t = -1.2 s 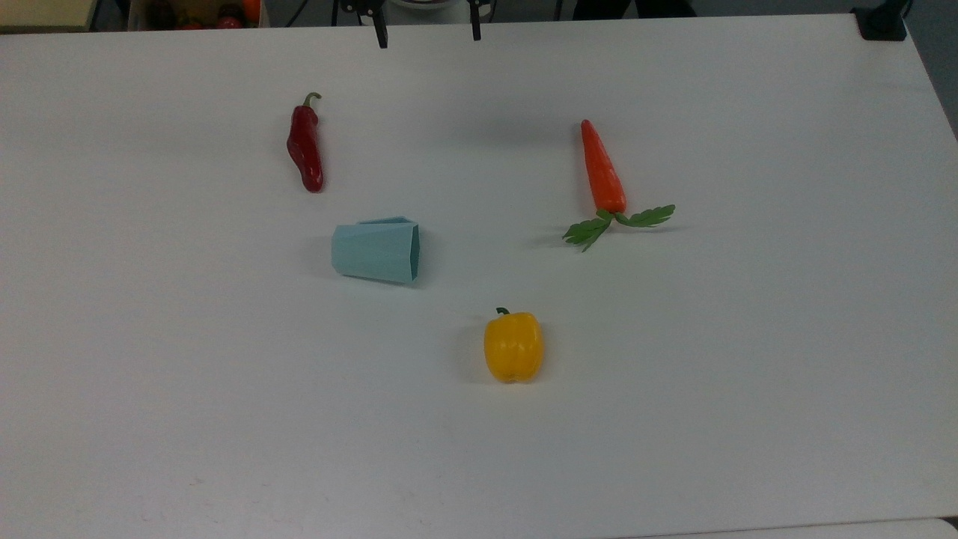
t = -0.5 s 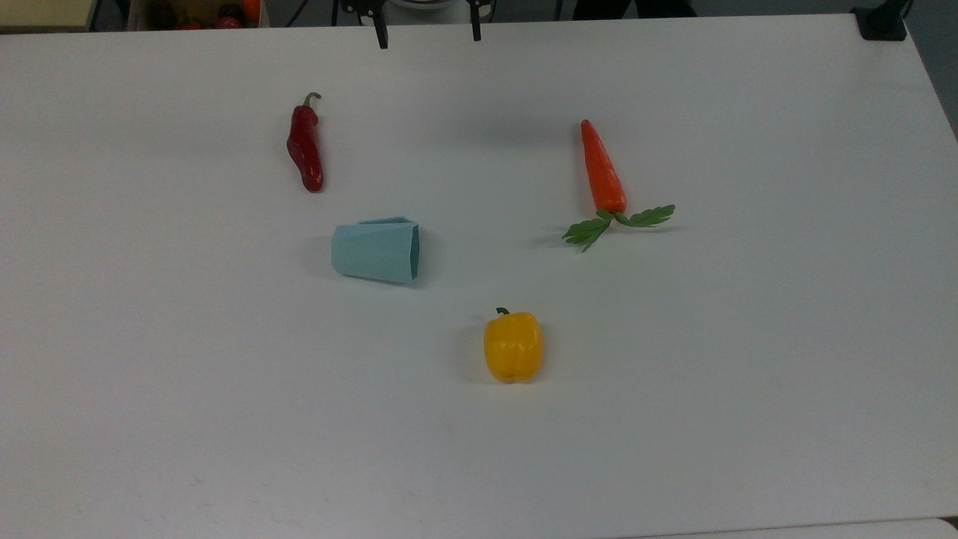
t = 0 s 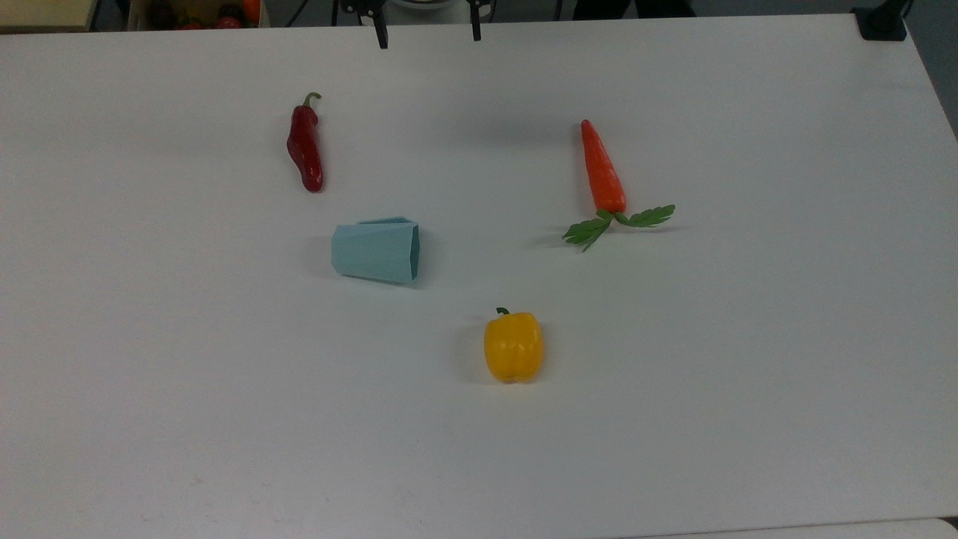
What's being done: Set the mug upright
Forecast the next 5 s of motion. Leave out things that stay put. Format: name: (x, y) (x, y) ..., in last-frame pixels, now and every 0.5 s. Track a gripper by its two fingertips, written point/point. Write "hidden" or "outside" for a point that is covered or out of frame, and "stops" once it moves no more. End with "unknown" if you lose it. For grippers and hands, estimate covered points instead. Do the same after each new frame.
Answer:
light blue mug: (376, 252) (376, 252) (376, 252) (376, 252) (376, 252) (375, 251) (374, 246) (383, 228) (395, 195) (355, 186) (306, 192)
gripper: (389, 49)/(472, 42) (391, 62)/(472, 58) (412, 106)/(487, 124) (398, 171)/(462, 198) (391, 219)/(448, 244) (372, 233)/(419, 253) (354, 231)/(378, 241) (350, 224)/(358, 226) (370, 191)/(378, 192) (324, 193)/(332, 192) (275, 208)/(282, 205)

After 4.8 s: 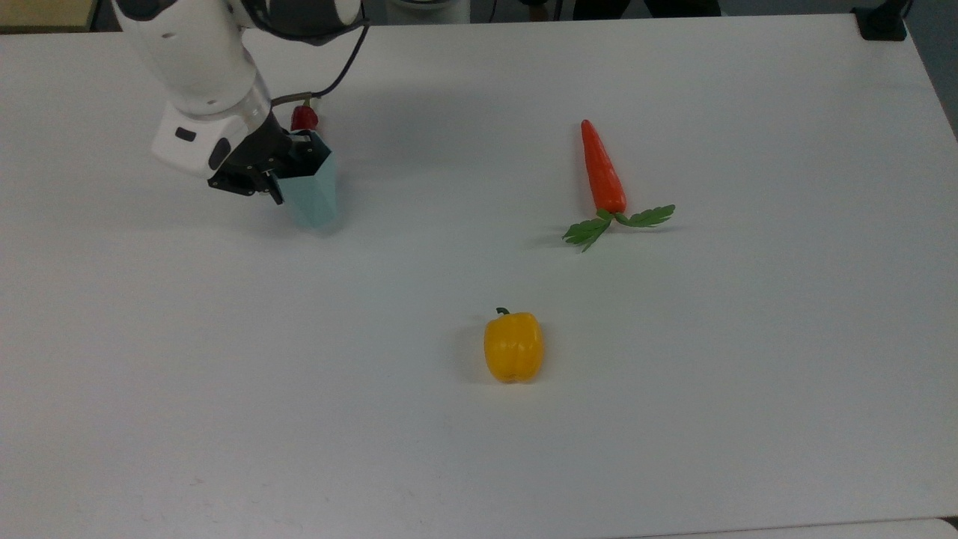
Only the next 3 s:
gripper: (284, 198)/(291, 195) (280, 216)/(287, 213) (268, 222)/(299, 210) (248, 209)/(317, 186) (316, 89)/(399, 86) outside (356, 14)/(441, 9)

